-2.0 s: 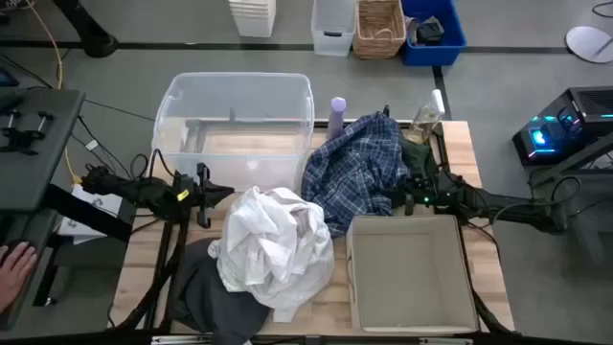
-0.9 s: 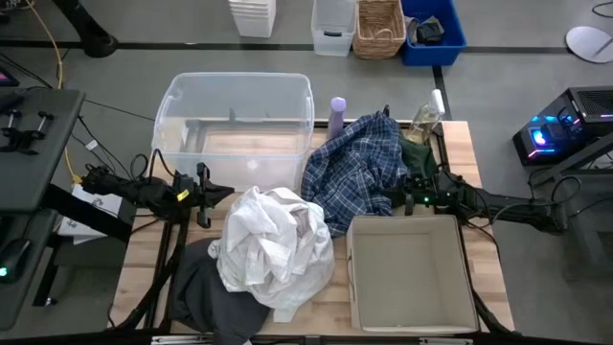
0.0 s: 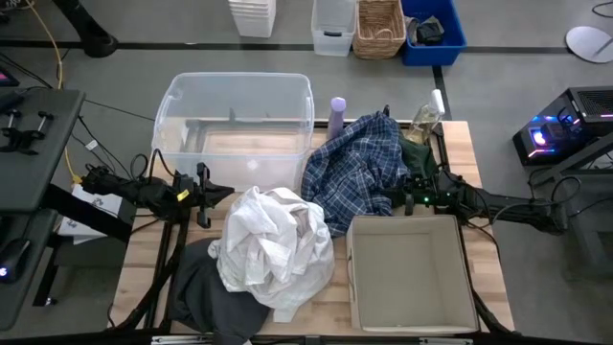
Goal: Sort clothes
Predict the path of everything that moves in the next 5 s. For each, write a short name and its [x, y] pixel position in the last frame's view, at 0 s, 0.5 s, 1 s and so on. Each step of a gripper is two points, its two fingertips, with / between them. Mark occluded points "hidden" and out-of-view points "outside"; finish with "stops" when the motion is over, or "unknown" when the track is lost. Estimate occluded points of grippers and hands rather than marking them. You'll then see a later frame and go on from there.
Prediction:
robot's left gripper: [234, 190]/[234, 190] [234, 190]/[234, 190] [234, 190]/[234, 190] [234, 190]/[234, 190] [234, 190]/[234, 190] [234, 190]/[234, 190] [234, 190]/[234, 190] [234, 190]/[234, 190] [234, 190]/[234, 190] [233, 189]/[233, 189] [225, 204]/[225, 205]

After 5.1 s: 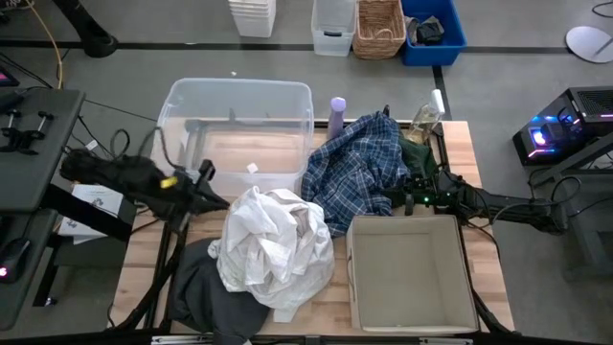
white shirt: [274, 247] [274, 247] [274, 248] [254, 190] [235, 132] [232, 109] [254, 136] [264, 148] stops
robot's left gripper: [233, 208]/[232, 210] [276, 227]/[267, 246] [281, 233]/[274, 248] [292, 245]/[292, 246] [173, 32]/[174, 33] [217, 65]/[218, 65] [253, 120]/[259, 130] [252, 136]/[251, 153] [245, 155]/[237, 172] [264, 116]/[261, 129] [242, 99]/[243, 115]
robot's right gripper: [379, 191]/[379, 191] [379, 191]/[379, 191] [379, 191]/[379, 191] [379, 191]/[379, 191] [379, 191]/[379, 191] [379, 191]/[379, 191] [379, 191]/[379, 191] [379, 191]/[379, 191] [379, 191]/[379, 191] [388, 170]/[388, 170] [383, 160]/[385, 158]

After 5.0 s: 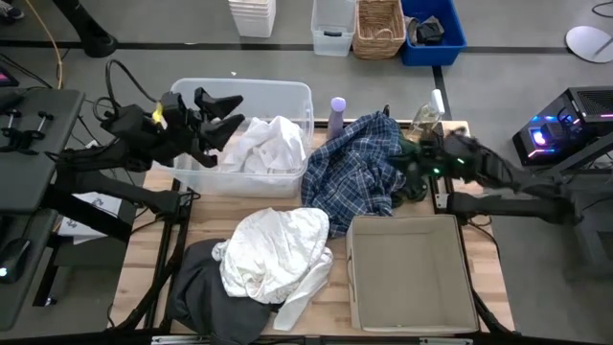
blue plaid garment: [354, 173] [354, 173] [354, 174] [368, 190] [382, 206] [385, 214] [381, 218] [381, 218] [380, 218] stops
robot's left gripper: [242, 99]/[243, 115] [233, 115]/[235, 132] [223, 113]/[225, 130] [216, 99]/[220, 116] [214, 91]/[218, 106] [225, 93]/[229, 108] [223, 93]/[228, 109] [215, 92]/[223, 112] [218, 99]/[225, 117] [218, 99]/[225, 117] [214, 93]/[222, 109]
robot's right gripper: [383, 160]/[385, 158] [352, 173]/[363, 159] [359, 190]/[362, 187] [384, 149]/[384, 149] [444, 210]/[443, 210] [426, 306]/[426, 305] [421, 339]/[425, 327] [396, 273]/[406, 262] [370, 178]/[385, 175] [367, 179]/[379, 174] [364, 173]/[365, 173]

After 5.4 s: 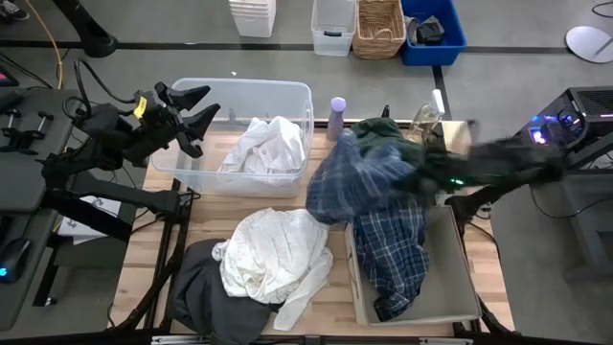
blue plaid garment: [375, 214] [377, 232] [378, 250] [378, 251] [378, 252] [377, 253] [374, 257] [379, 265] [394, 270] [400, 267] [400, 267]
robot's left gripper: [210, 88]/[219, 103] [212, 81]/[221, 96] [223, 84]/[231, 99] [220, 91]/[226, 108] [210, 100]/[217, 118] [203, 101]/[208, 118] [200, 99]/[206, 116] [191, 87]/[197, 100] [214, 91]/[222, 103] [224, 94]/[234, 108] [220, 104]/[229, 116]
robot's right gripper: [390, 186]/[390, 186] [434, 286]/[434, 286] [420, 279]/[421, 277] [399, 284]/[406, 273] [376, 201]/[389, 199] [375, 217]/[387, 217] [356, 213]/[356, 213] [408, 256]/[408, 256] [442, 294]/[442, 294] [445, 288]/[450, 284] [402, 224]/[414, 221]

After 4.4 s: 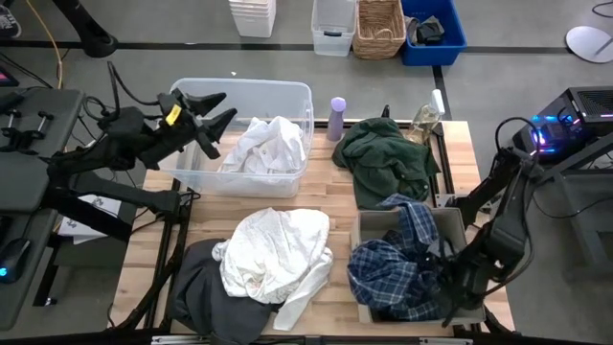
robot's left gripper: [225, 94]/[235, 108] [215, 96]/[226, 109] [260, 148]/[258, 158] [263, 155]/[260, 163] [257, 136]/[256, 144] [256, 130]/[256, 137] [257, 133]/[257, 140] [258, 135]/[257, 143] [259, 137]/[258, 145] [258, 136]/[258, 144] [256, 131]/[257, 139]
robot's right gripper: [444, 288]/[446, 286] [412, 246]/[423, 242] [398, 205]/[411, 203] [401, 209]/[412, 207] [399, 210]/[399, 210] [412, 231]/[415, 229] [401, 227]/[415, 221] [399, 230]/[414, 226] [390, 250]/[400, 248] [375, 240]/[383, 235] [386, 240]/[392, 232]

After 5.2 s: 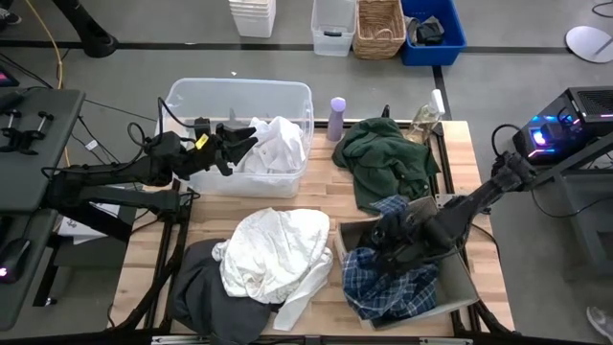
blue plaid garment: [391, 267] [400, 279] [404, 292] [402, 292] [403, 285] [405, 278] stops
beige fabric bin: [405, 265] [412, 273] [413, 286] [409, 285] [411, 279] [413, 272] stops
robot's left gripper: [256, 130]/[257, 138] [254, 127]/[257, 135] [253, 125]/[256, 133] [251, 128]/[253, 138] [247, 141]/[246, 152] [249, 141]/[248, 149] [249, 141]/[249, 149] [256, 146]/[256, 153] stops
robot's right gripper: [377, 247]/[383, 240] [397, 283]/[405, 280] [388, 292]/[395, 287] [386, 282]/[390, 275] [373, 165]/[383, 164] [374, 136]/[379, 141] [380, 138]/[385, 140] [378, 157]/[382, 160] [380, 161]/[387, 165] [368, 152]/[377, 154] [377, 163]/[386, 164]

